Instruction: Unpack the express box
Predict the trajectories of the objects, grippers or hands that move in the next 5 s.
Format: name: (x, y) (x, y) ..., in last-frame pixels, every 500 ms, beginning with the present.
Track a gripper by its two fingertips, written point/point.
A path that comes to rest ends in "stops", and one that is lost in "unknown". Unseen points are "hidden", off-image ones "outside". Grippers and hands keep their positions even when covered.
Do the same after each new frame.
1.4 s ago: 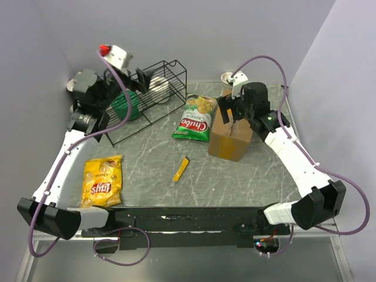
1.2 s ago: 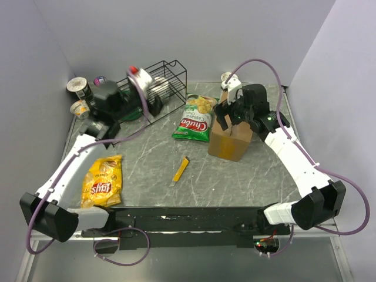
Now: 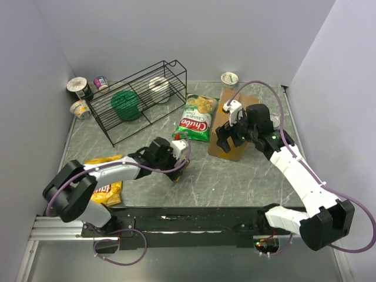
yellow utility knife: (180, 171) (176, 160) (171, 148) (168, 139) (168, 137) (168, 137) (175, 125) (182, 125) (184, 129) (187, 124) (189, 121)
robot's left gripper: (170, 160)/(182, 173) (181, 164)/(183, 166) (170, 152)/(171, 153) (171, 139)/(171, 141) (172, 136)/(172, 137) (173, 136)/(173, 137) (170, 129)/(171, 136) (164, 112)/(170, 128) (174, 116)/(177, 128) (177, 121)/(178, 128) (179, 125)/(179, 126)
robot's right gripper: (217, 142)/(232, 130) (219, 141)/(235, 129) (218, 134)/(233, 120) (207, 137)/(209, 117) (189, 147)/(185, 129) (179, 139)/(177, 127) (179, 132)/(179, 132) (194, 126)/(194, 125) (195, 128)/(195, 128) (193, 124)/(193, 124) (193, 123)/(193, 122)

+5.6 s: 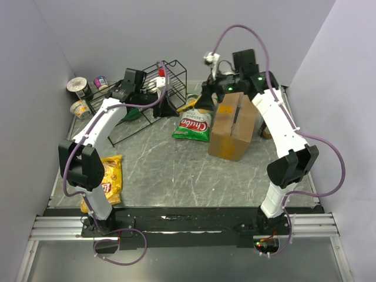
yellow utility knife: (191, 105) (191, 99) (191, 98) (191, 98) (190, 98) (191, 98) hidden hidden hidden hidden (225, 99)
brown cardboard box: (233, 125) (233, 125) (233, 125) (233, 125) (233, 125) (233, 125) (233, 125) (234, 125) (244, 128) (241, 133) (233, 141)
robot's left gripper: (180, 114)/(180, 114) (183, 109)/(183, 109) (186, 108)/(186, 108) (187, 108)/(187, 108) (187, 109)/(187, 109) (183, 103)/(186, 110) (193, 115)/(198, 122) (203, 124)/(208, 131) (228, 146)/(230, 156) (189, 98)/(199, 109) (187, 115)/(196, 124)
robot's right gripper: (194, 106)/(200, 94) (199, 109)/(203, 98) (189, 107)/(192, 97) (188, 104)/(189, 98) (188, 102)/(188, 101) (202, 91)/(204, 90) (272, 66)/(274, 66) (273, 81)/(275, 81) (261, 88)/(263, 87) (246, 92)/(248, 91) (215, 108)/(217, 107)

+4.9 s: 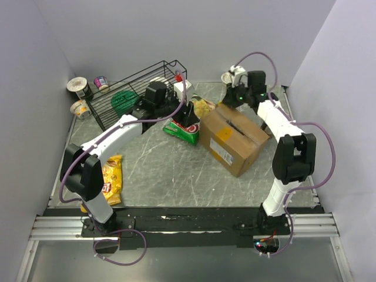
yellow utility knife: (225, 101) (229, 85) (226, 103) (221, 121) (218, 119) (217, 119) (215, 120) (214, 121) (214, 121) (219, 126) (226, 130)
brown cardboard box: (234, 140) (230, 149) stops
robot's left gripper: (189, 110)/(199, 120) (188, 125)/(195, 132) (191, 132)/(198, 137) (198, 137)/(204, 143) (198, 137)/(204, 143) (199, 137)/(205, 142) (199, 136)/(205, 142) (199, 136)/(205, 142) (199, 135)/(206, 140) stops
robot's right gripper: (223, 102)/(224, 101) (229, 90)/(231, 89) (227, 92)/(229, 91) (220, 122)/(221, 120) (214, 122)/(215, 119) (213, 121)/(214, 119) (212, 122)/(213, 120) (210, 123)/(211, 122) (211, 122)/(213, 120) (214, 123)/(215, 121) (222, 130)/(224, 128)

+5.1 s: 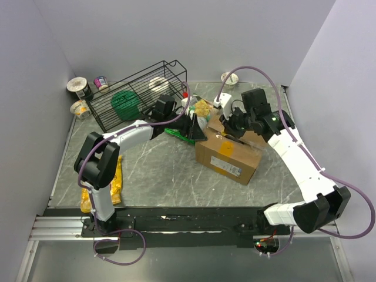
yellow utility knife: (227, 132) (236, 136) (244, 139) (252, 142) (258, 145) (264, 147) (273, 151) (291, 151) (285, 160) (263, 157) (265, 150)
brown cardboard box: (230, 149) (231, 149) (231, 149) (232, 149) (233, 149) (235, 150) (236, 150) (237, 151) (237, 151) (228, 147) (221, 154)
robot's left gripper: (200, 134)/(206, 138) (201, 133)/(207, 137) (201, 133)/(207, 137) (202, 133)/(207, 136) (203, 133)/(208, 136) (204, 133)/(210, 136) (205, 132)/(211, 136) (206, 132)/(211, 135) (203, 117)/(209, 122) (193, 122)/(201, 126) (181, 143)/(188, 150)
robot's right gripper: (226, 131)/(227, 129) (235, 135)/(237, 133) (243, 138)/(245, 136) (251, 142)/(252, 141) (257, 145)/(258, 143) (263, 148)/(264, 146) (271, 152)/(273, 150) (296, 154)/(298, 152) (283, 160)/(286, 159) (261, 156)/(263, 155) (253, 151)/(255, 150)

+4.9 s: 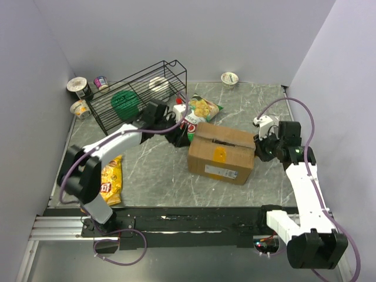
yellow utility knife: (261, 153) (284, 139) (285, 139) (276, 147) (268, 154) (258, 150) (250, 137) (252, 133) (251, 133) (249, 132) (248, 131)
brown cardboard box: (222, 153) (219, 156) (218, 156) (218, 156) (218, 156) (215, 156) (201, 155) stops
robot's left gripper: (185, 137)/(191, 144) (170, 128)/(177, 139) (207, 107)/(214, 119) (215, 111)/(221, 120) (205, 105)/(213, 114) (196, 102)/(205, 112) (194, 105)/(202, 116) (200, 120)/(205, 128) (201, 127)/(205, 134) stops
robot's right gripper: (255, 152)/(257, 151) (274, 139)/(276, 139) (271, 138)/(273, 138) (276, 139)/(278, 140) (264, 154)/(266, 154) (250, 149)/(252, 149) (247, 135)/(249, 136) (258, 128)/(259, 128) (252, 131)/(252, 131) stops

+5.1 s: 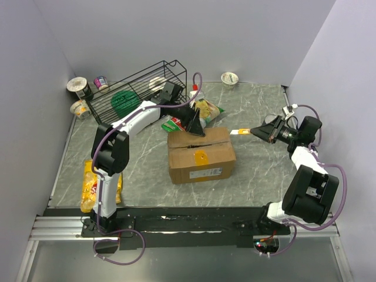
yellow utility knife: (248, 131) (246, 133) (246, 139) (246, 141) (249, 129) (233, 118) (231, 114) (230, 115) (230, 117) (232, 121) (234, 126)
brown cardboard box: (201, 155) (201, 155) (197, 154) (194, 154) (193, 148) stops
robot's left gripper: (201, 130)/(205, 135) (201, 130)/(205, 135) (203, 131)/(205, 133) (203, 130)/(205, 132) (192, 122)/(194, 123) (189, 120)/(191, 120) (189, 120)/(191, 120) stops
robot's right gripper: (250, 129)/(251, 130) (248, 132)/(248, 133) (248, 139)/(249, 140) (249, 141)/(249, 142) (252, 128)/(253, 129) (235, 113)/(236, 113) (231, 112)/(232, 112) (230, 114)/(231, 114) (229, 116)/(231, 116) (231, 120)/(233, 120) (234, 125)/(235, 125)

